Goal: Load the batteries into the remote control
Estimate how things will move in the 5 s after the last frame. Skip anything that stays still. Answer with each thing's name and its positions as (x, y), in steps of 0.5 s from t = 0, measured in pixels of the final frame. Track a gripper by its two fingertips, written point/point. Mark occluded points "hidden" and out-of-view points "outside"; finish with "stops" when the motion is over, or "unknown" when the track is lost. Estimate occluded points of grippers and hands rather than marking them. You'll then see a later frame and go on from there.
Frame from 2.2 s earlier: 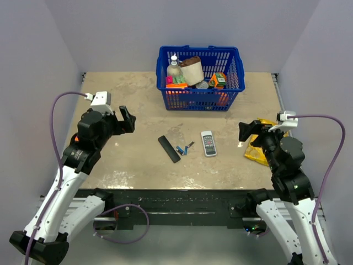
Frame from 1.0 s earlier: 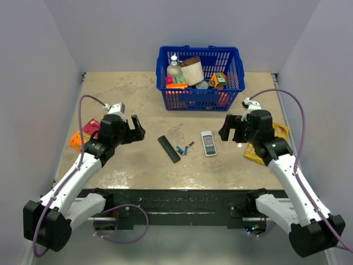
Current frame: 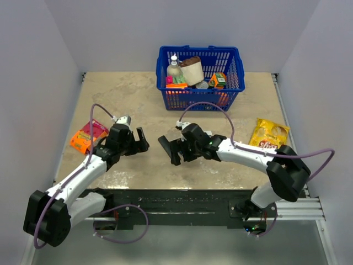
black remote control: (169, 149) (169, 149) (168, 149) (166, 150) (167, 150) (168, 150) (165, 151) (172, 145) (179, 140) (179, 143) (178, 145)
black battery cover: (164, 141) (164, 141) (169, 141) (172, 141) (172, 141) (173, 142) (171, 143) (180, 138) (189, 135) (191, 140) (190, 142)
robot's left gripper: (131, 148)/(148, 145) (126, 144)/(144, 140) (124, 146)/(142, 142) (130, 144)/(148, 144) (151, 152)/(166, 160) (158, 153)/(169, 160) (159, 154)/(165, 157) (161, 143)/(166, 148) (167, 144)/(169, 151) stops
robot's right gripper: (172, 162)/(187, 156) (166, 165)/(181, 159) (154, 168)/(169, 160) (157, 159)/(172, 150) (190, 142)/(207, 137) (193, 144)/(210, 139) (194, 144)/(211, 139) (191, 143)/(206, 131) (191, 147)/(198, 124) (187, 150)/(187, 129) (186, 152)/(185, 138)

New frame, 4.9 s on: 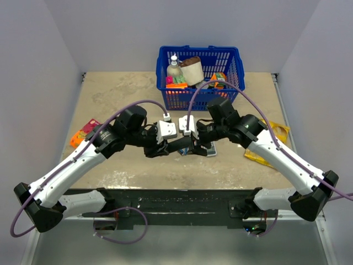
black remote control: (178, 145) (178, 146) (177, 141) (173, 127) (163, 124) (158, 121) (154, 122) (146, 127) (147, 131) stops
black battery cover: (190, 141) (189, 144) (189, 140) (187, 131) (177, 132) (171, 131) (165, 134) (155, 138) (156, 142) hidden hidden
robot's left gripper: (168, 144)/(169, 153) (168, 145)/(169, 154) (162, 129)/(168, 149) (131, 112)/(148, 114) (147, 116)/(155, 109) (155, 113)/(159, 110) (156, 115)/(158, 114) (146, 119)/(149, 119) (146, 123)/(149, 123) stops
robot's right gripper: (186, 153)/(185, 138) (186, 151)/(184, 141) (185, 148)/(184, 139) (178, 134)/(182, 126) (162, 131)/(167, 123) (158, 130)/(164, 123) (158, 135)/(165, 129) (154, 136)/(171, 123) (148, 146)/(161, 134) (147, 142)/(159, 132) (147, 142)/(156, 134)

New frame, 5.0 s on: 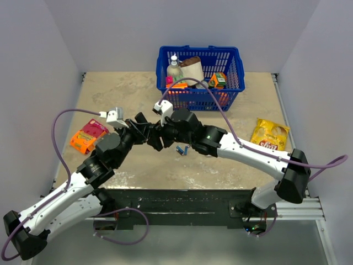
black remote control: (147, 130) (147, 129) (146, 123) (146, 119) (123, 107) (132, 114) (141, 116) (143, 117) (143, 116) (147, 116) (127, 96)
robot's left gripper: (148, 123)/(150, 123) (148, 122)/(150, 122) (144, 114)/(147, 114) (144, 111)/(147, 111) (119, 99)/(121, 98) (130, 106)/(133, 105) (142, 110)/(144, 110) (143, 110)/(146, 110) (144, 109)/(146, 109) (144, 109)/(147, 109) (122, 88)/(125, 86)
robot's right gripper: (147, 142)/(156, 134) (149, 141)/(155, 135) (148, 136)/(153, 130) (148, 134)/(154, 128) (156, 154)/(158, 151) (150, 146)/(161, 134) (141, 132)/(154, 119) (142, 132)/(152, 123) (143, 130)/(149, 123) (147, 131)/(152, 126) (164, 158)/(169, 153)

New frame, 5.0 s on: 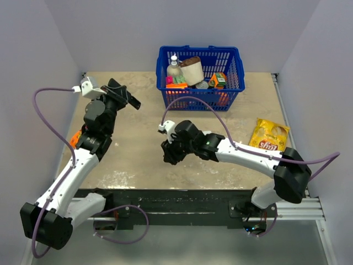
black remote control: (125, 94) (122, 105) (122, 119) (126, 126) (130, 130) (136, 132) (139, 131) stops
robot's left gripper: (121, 87)/(124, 86) (118, 101)/(121, 100) (120, 115)/(122, 114) (128, 122)/(130, 121) (130, 125)/(133, 125) (136, 125)/(138, 125) (140, 123)/(142, 123) stops
robot's right gripper: (165, 159)/(169, 154) (169, 162)/(173, 156) (170, 169)/(175, 164) (169, 171)/(175, 164) (165, 173)/(178, 161) (177, 138)/(194, 130) (179, 148)/(187, 143) (174, 149)/(178, 147) (177, 152)/(179, 150) stops

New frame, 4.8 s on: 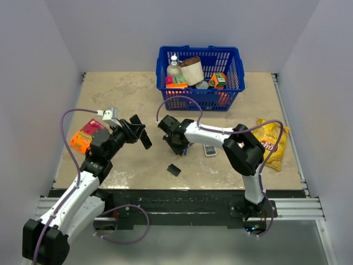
black remote control: (141, 132) (141, 132) (142, 131) (145, 129) (148, 125) stops
robot's left gripper: (141, 125)/(144, 125) (142, 125)/(144, 125) (142, 124)/(144, 123) (144, 122)/(146, 122) (148, 117)/(149, 117) stops
robot's right gripper: (177, 153)/(180, 151) (177, 153)/(179, 151) (176, 151)/(177, 151) (172, 129)/(173, 128) (159, 127)/(160, 126) (155, 126)/(156, 126) (155, 128)/(156, 128) (155, 130)/(155, 129) (154, 132)/(155, 131) stops

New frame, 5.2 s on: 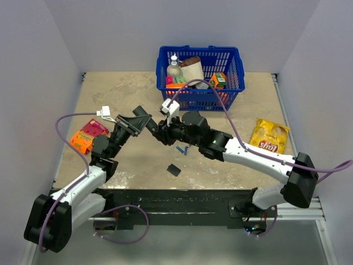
black remote control: (147, 123) (147, 123) (147, 122) (148, 122) (152, 119) (158, 119) (162, 121) stops
blue battery: hidden hidden hidden hidden (159, 129) (164, 131) (167, 133) (166, 134) hidden hidden hidden
robot's left gripper: (150, 115)/(150, 114) (150, 115)/(150, 114) (150, 114)/(150, 114) (150, 114)/(151, 114) (154, 112)/(155, 111) (161, 112)/(161, 111) (165, 114)/(165, 113) stops
robot's right gripper: (152, 134)/(156, 131) (151, 136)/(156, 130) (148, 139)/(157, 127) (147, 138)/(158, 125) (157, 135)/(167, 115) (167, 141)/(169, 117) (165, 141)/(164, 127) (162, 139)/(161, 129) (160, 137)/(159, 129) (161, 134)/(160, 128) (160, 133)/(160, 130)

